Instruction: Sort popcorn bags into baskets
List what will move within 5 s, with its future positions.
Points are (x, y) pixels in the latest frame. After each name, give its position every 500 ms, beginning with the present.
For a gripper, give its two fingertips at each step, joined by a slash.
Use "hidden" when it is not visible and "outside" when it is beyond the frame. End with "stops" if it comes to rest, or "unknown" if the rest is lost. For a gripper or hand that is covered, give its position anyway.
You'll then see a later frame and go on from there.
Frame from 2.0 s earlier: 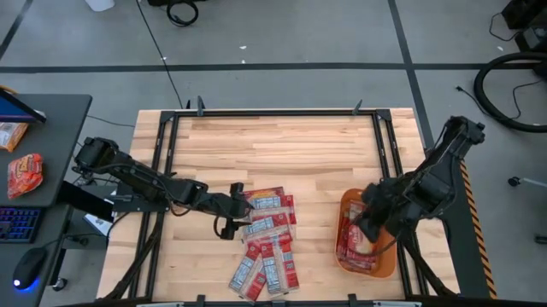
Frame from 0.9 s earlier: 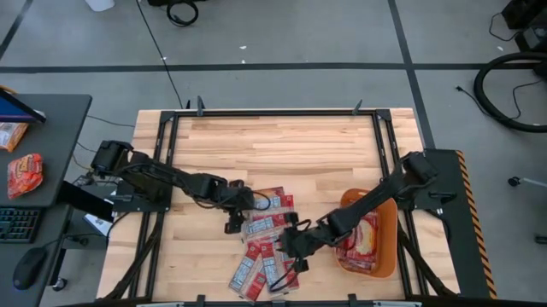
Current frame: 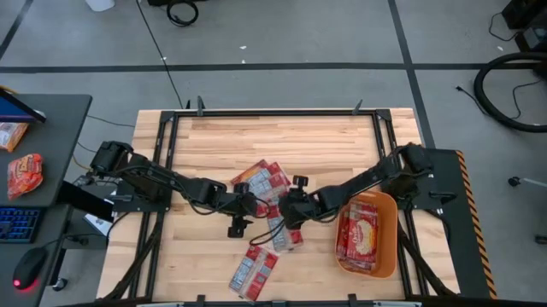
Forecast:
red popcorn bag: (284, 229) (282, 228) (283, 228) (275, 229) (273, 230) (271, 231) (270, 232) (271, 230) stops
robot's left gripper: (255, 208)/(253, 222) (267, 209)/(262, 221) (270, 209)/(265, 221) (270, 210)/(264, 221) (265, 217)/(260, 225) (263, 219)/(258, 225) (263, 215)/(259, 220) stops
robot's right gripper: (283, 201)/(284, 195) (292, 222)/(294, 216) (298, 217)/(301, 212) (284, 220)/(286, 214) (285, 219)/(287, 213) (282, 220)/(284, 215) (281, 222)/(283, 217) (282, 249)/(281, 241) (279, 260)/(277, 248) (281, 259)/(278, 248) (281, 249)/(279, 243)

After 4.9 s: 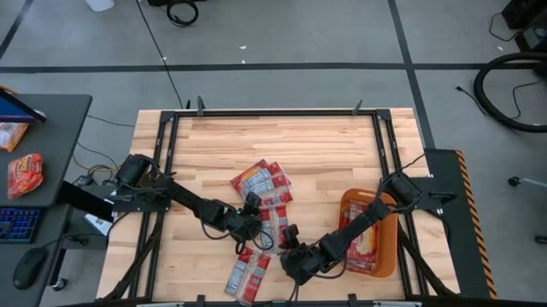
red popcorn bag: (273, 228) (271, 226) (268, 225) (267, 222) (270, 222) (269, 212) (270, 210) (281, 214) (328, 222) (366, 230) (365, 239)
robot's left gripper: (262, 213)/(259, 219) (260, 210)/(257, 216) (260, 216)/(257, 223) (262, 215)/(260, 223) (265, 216)/(264, 217) (265, 206)/(265, 207) (268, 206)/(268, 208) (268, 206)/(267, 215) (253, 242)/(247, 254) (250, 253)/(244, 264) (252, 253)/(246, 264)
robot's right gripper: (281, 250)/(279, 242) (280, 245)/(280, 245) (278, 230)/(278, 230) (273, 223)/(273, 223) (279, 224)/(280, 222) (291, 226)/(292, 216) (280, 219)/(282, 210) (287, 220)/(287, 219) (336, 228)/(336, 226) (370, 224)/(371, 223) (366, 234)/(370, 232)

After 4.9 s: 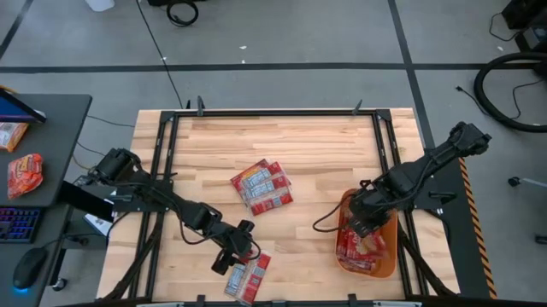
red popcorn bag: (248, 275) (248, 275) (248, 275) (256, 248) (264, 221) (266, 221) (268, 222) (270, 223) (273, 224) (281, 229) (323, 239)
red popcorn bag: (268, 194) (268, 194) (268, 194) (270, 191) (273, 188) (274, 188) (276, 188) (277, 189) (279, 190) stops
robot's left gripper: (252, 254)/(246, 265) (253, 254)/(247, 265) (253, 254)/(248, 264) (269, 218)/(266, 229) (271, 202)/(269, 212) (250, 216)/(247, 226) (253, 217)/(250, 227) (254, 217)/(251, 227) (253, 216)/(250, 226) (251, 209)/(248, 220) (251, 209)/(248, 220)
robot's right gripper: (370, 233)/(373, 231) (375, 229)/(383, 225) (346, 205)/(352, 199) (327, 200)/(331, 193) (296, 224)/(297, 214) (275, 237)/(274, 227) (269, 237)/(267, 228) (270, 231)/(267, 224) (269, 231)/(269, 230) (280, 234)/(280, 233) (318, 244)/(318, 244)

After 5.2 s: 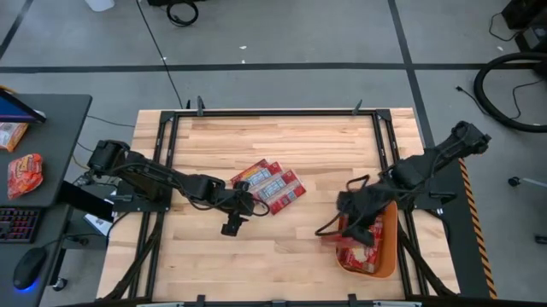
red popcorn bag: (344, 240) (391, 242) (379, 237) (370, 233) stops
robot's left gripper: (251, 209)/(249, 220) (254, 209)/(251, 220) (255, 209)/(252, 220) (257, 207)/(255, 218) (265, 200)/(261, 210) (265, 197)/(261, 206) (264, 199)/(264, 201) (263, 197)/(263, 198) (264, 196)/(264, 196) (267, 196)/(267, 196) (264, 199)/(264, 202)
robot's right gripper: (341, 238)/(341, 237) (373, 243)/(373, 243) (362, 240)/(363, 238) (361, 228)/(363, 222) (323, 215)/(325, 209) (300, 218)/(301, 211) (285, 222)/(285, 215) (282, 219)/(282, 209) (277, 214)/(278, 202) (277, 206)/(279, 196) (279, 204)/(279, 203)

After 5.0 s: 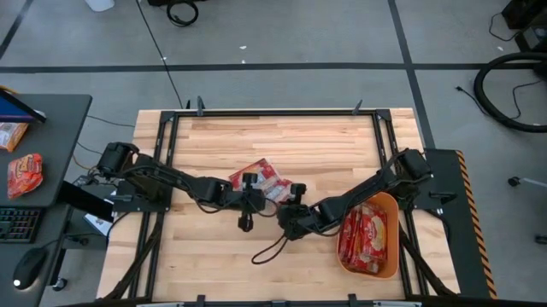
red popcorn bag: (277, 192) (302, 214) (342, 227) (350, 232) (358, 237) (365, 240) (365, 239) (365, 245) stops
robot's left gripper: (264, 199)/(264, 202) (260, 198)/(258, 206) (255, 203)/(254, 211) (254, 205)/(253, 212) (254, 205)/(253, 213) (256, 206)/(254, 216) (249, 201)/(249, 210) (244, 204)/(245, 213) (243, 200)/(244, 207) (243, 206)/(243, 206) (253, 202)/(253, 202)
robot's right gripper: (279, 204)/(279, 203) (302, 215)/(302, 214) (341, 220)/(342, 218) (361, 223)/(362, 221) (379, 228)/(384, 226) (360, 204)/(363, 200) (324, 192)/(327, 184) (282, 209)/(284, 202) (269, 210)/(270, 203) (268, 214)/(269, 205) (269, 215)/(270, 204)

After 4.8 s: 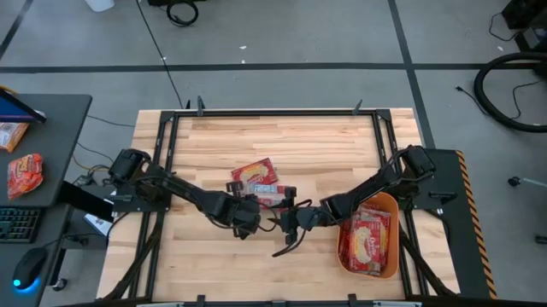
red popcorn bag: (267, 195) (272, 195) (275, 196) (275, 196) (274, 198) (275, 203) (277, 207) (279, 210) (281, 213) stops
red popcorn bag: (255, 176) (255, 176) (255, 176) (255, 176) (256, 178) (258, 184) (259, 189) (260, 191) (261, 194) (262, 195) (265, 196)
robot's left gripper: (248, 205)/(248, 205) (257, 201)/(257, 201) (247, 194)/(247, 199) (243, 179)/(244, 185) (243, 164)/(246, 173) (240, 173)/(243, 180) (244, 185)/(244, 185) (245, 186)/(245, 186) (248, 187)/(248, 187) (251, 186)/(251, 186) (252, 187)/(252, 193)
robot's right gripper: (268, 218)/(268, 207) (272, 212)/(273, 201) (284, 205)/(286, 195) (281, 206)/(283, 197) (279, 207)/(281, 197) (278, 207)/(280, 197) (280, 205)/(282, 195) (270, 209)/(272, 199) (267, 193)/(269, 182) (268, 200)/(269, 190) (275, 199)/(275, 198)

